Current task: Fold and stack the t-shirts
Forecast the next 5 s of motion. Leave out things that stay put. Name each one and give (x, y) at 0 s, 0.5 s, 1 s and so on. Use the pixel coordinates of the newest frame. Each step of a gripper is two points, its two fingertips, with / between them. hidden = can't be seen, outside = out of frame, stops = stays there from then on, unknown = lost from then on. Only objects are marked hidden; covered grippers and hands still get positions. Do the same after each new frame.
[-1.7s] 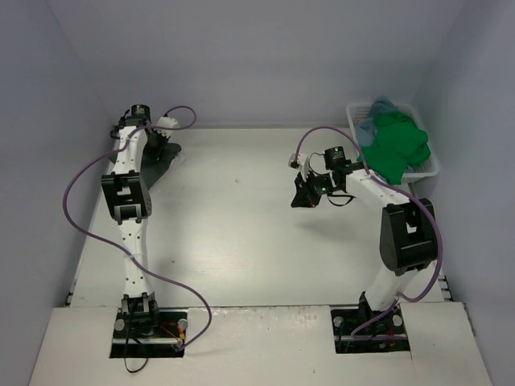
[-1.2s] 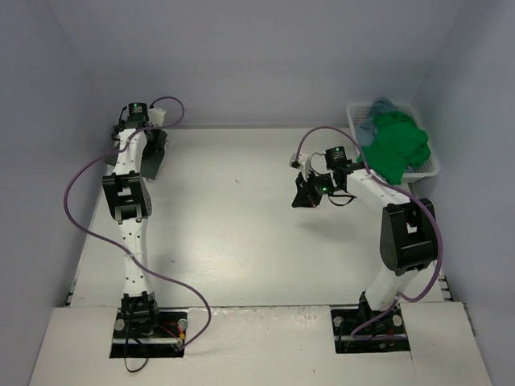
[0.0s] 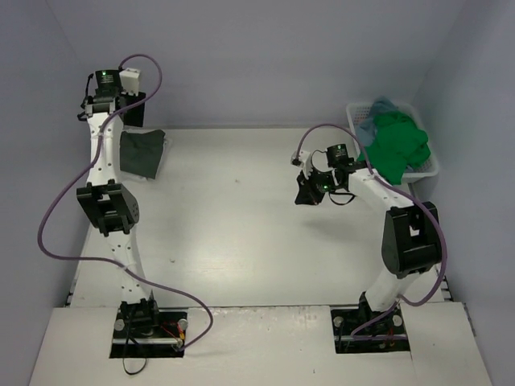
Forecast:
green t-shirt: (394, 146) (394, 146) (394, 146) (394, 147) (394, 146) (396, 140) (399, 134) (375, 139) (352, 145) (329, 150) (328, 213)
robot's left gripper: (126, 120)/(139, 122) (133, 140)/(146, 141) (142, 182)/(155, 185) (144, 189)/(157, 192) (146, 189)/(158, 192) (146, 189)/(158, 191) (145, 189)/(158, 192) (141, 192)/(154, 194) (144, 191)/(156, 193) (162, 196)/(167, 197) (199, 197)/(201, 199)
robot's right gripper: (295, 205)/(295, 205) (319, 169)/(323, 167) (373, 155)/(382, 154) (375, 156)/(389, 155) (382, 166)/(396, 166) (390, 162)/(390, 162) (415, 104)/(415, 104) (445, 58)/(445, 58) (409, 72)/(410, 72) (337, 109)/(338, 109) (356, 132)/(356, 132)

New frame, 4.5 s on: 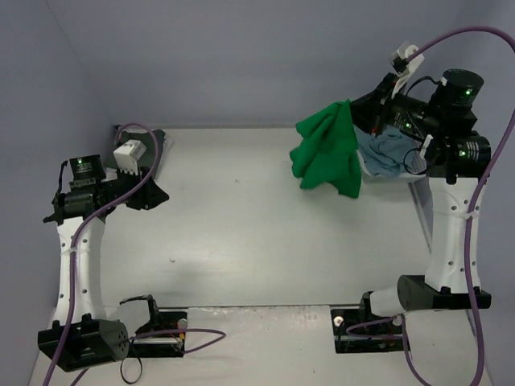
green t-shirt: (328, 150) (328, 215) (328, 224) (324, 200) (341, 190) (395, 166) (345, 194) (278, 175) (265, 217) (264, 225) (264, 226)
robot's left gripper: (162, 196)/(167, 197) (199, 197)/(201, 199) (234, 207)/(237, 211) (281, 189)/(284, 195) (252, 172)/(256, 176) (187, 150)/(193, 154) (178, 159)/(184, 162) (172, 161)/(178, 163) (173, 159)/(179, 160) (186, 168)/(191, 170) (184, 178)/(189, 180)
robot's right gripper: (337, 109)/(338, 109) (356, 132)/(356, 132) (348, 148)/(349, 147) (340, 149)/(340, 148) (358, 128)/(358, 128) (433, 105)/(434, 105) (311, 147)/(311, 147) (302, 119)/(302, 119) (320, 154)/(342, 146) (294, 193)/(310, 179) (270, 210)/(280, 194)

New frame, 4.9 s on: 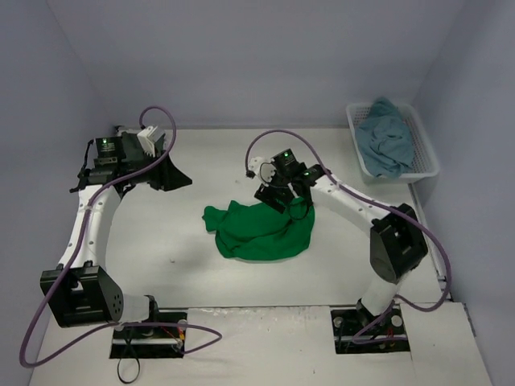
green t-shirt: (264, 225) (263, 227) (262, 228) (262, 228) (262, 228) (268, 222) (271, 222) stops
robot's left gripper: (186, 179)/(191, 181) (173, 178)/(179, 180) (171, 176)/(177, 177) (170, 176)/(176, 178) (170, 177)/(175, 178) (174, 179)/(179, 180) (210, 192)/(215, 195) stops
robot's right gripper: (272, 207)/(282, 191) (263, 209)/(270, 194) (264, 197)/(272, 184) (270, 199)/(276, 188) (276, 192)/(276, 192) (295, 150)/(295, 149) (332, 177)/(332, 177) (333, 205)/(342, 195) (308, 205)/(315, 195) (307, 211)/(313, 202) (311, 210)/(316, 202)

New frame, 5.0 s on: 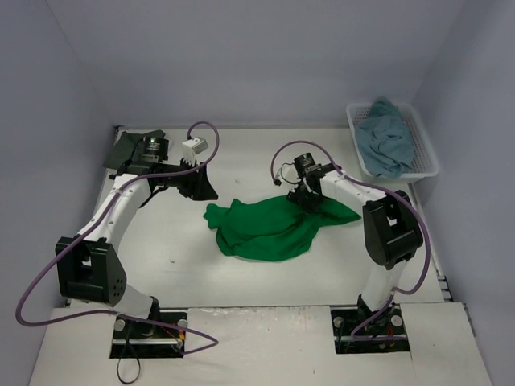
robot's right gripper: (310, 211)/(316, 202) (320, 205)/(326, 197) (319, 213)/(324, 205) (318, 214)/(323, 207) (307, 206)/(312, 199) (317, 221)/(319, 216) (322, 213)/(325, 208) (322, 213)/(325, 209) (321, 217)/(324, 212) (321, 214)/(322, 212) (323, 213)/(323, 213)

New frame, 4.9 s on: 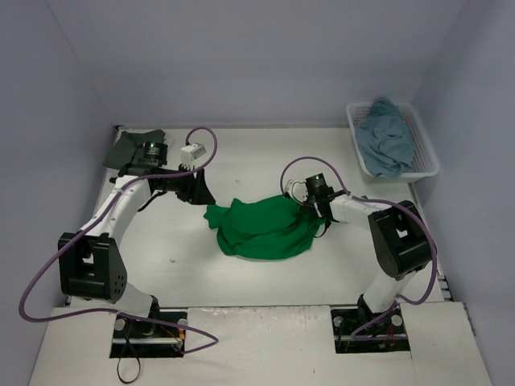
green t-shirt: (273, 224) (276, 223) (278, 220) (285, 218) (284, 221) stops
robot's left gripper: (210, 200)/(215, 202) (210, 200)/(216, 203) (239, 182)/(244, 186) (273, 177)/(278, 180) (312, 194)/(315, 196) (312, 204)/(312, 204) (288, 167)/(288, 167) (267, 142)/(267, 142) (286, 179)/(290, 182) (300, 199)/(303, 202) (301, 204)/(303, 207)
robot's right gripper: (322, 213)/(322, 213) (325, 190)/(325, 190) (336, 172)/(336, 172) (345, 174)/(345, 174) (342, 181)/(342, 181) (341, 182)/(341, 182) (341, 186)/(341, 186) (339, 182)/(339, 182) (345, 180)/(345, 180) (344, 182)/(344, 182) (344, 185)/(344, 185)

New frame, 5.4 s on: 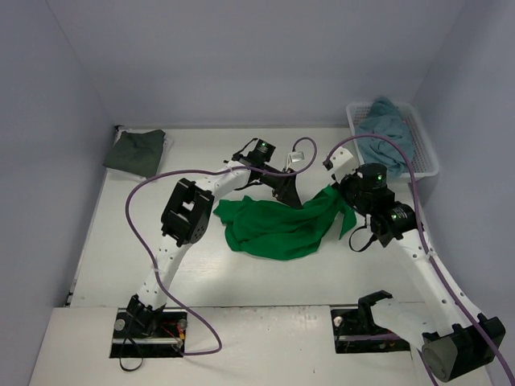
green t-shirt: (284, 224) (284, 224) (284, 224) (284, 224) (284, 224) (278, 205) (267, 171) (263, 165) (266, 200) (274, 225) (279, 235)
robot's left gripper: (302, 207)/(304, 209) (309, 209)/(309, 209) (291, 190)/(291, 190) (299, 191)/(301, 192) (311, 211)/(312, 211) (285, 169)/(285, 169) (256, 118)/(256, 118) (236, 109)/(236, 109) (231, 164)/(231, 164) (258, 219)/(259, 221) (284, 247)/(287, 253)
robot's right gripper: (343, 184)/(343, 184) (343, 185)/(343, 185) (343, 185)/(343, 185) (343, 184)/(343, 184) (344, 185)/(344, 185) (340, 186)/(340, 186) (323, 154)/(323, 154) (336, 134)/(336, 134) (333, 153)/(333, 153) (325, 170)/(325, 170) (329, 171)/(329, 171)

